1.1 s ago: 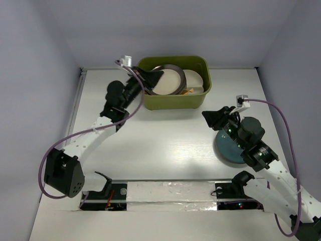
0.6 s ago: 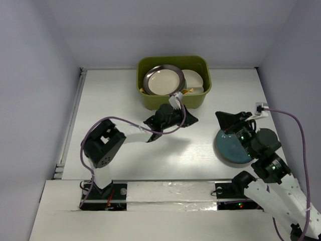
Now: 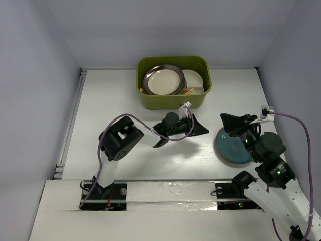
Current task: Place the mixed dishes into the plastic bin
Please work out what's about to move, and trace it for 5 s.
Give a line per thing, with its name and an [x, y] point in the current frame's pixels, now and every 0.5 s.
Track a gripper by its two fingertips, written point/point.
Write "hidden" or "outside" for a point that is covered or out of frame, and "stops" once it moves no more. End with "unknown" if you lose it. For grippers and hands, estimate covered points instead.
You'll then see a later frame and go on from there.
teal plate: [235, 146] [235, 146] [235, 146] [235, 146] [233, 146] [217, 139] [202, 106] [177, 64] [171, 69] [170, 74] [167, 76]
robot's left gripper: [206, 131]/[209, 130] [205, 133]/[210, 133] [213, 138]/[219, 138] [217, 135]/[223, 136] [222, 137]/[223, 137] [202, 131]/[203, 131] [190, 101]/[191, 101] [160, 62]/[162, 61] [157, 70]/[158, 69] [152, 77]/[156, 74] [141, 70]/[156, 64]
robot's right gripper: [221, 113]/[223, 113] [221, 113]/[224, 113] [218, 113]/[221, 113] [216, 112]/[219, 113] [216, 113]/[219, 113] [221, 112]/[224, 113] [223, 112]/[226, 113] [220, 113]/[222, 114] [215, 114]/[218, 115] stops

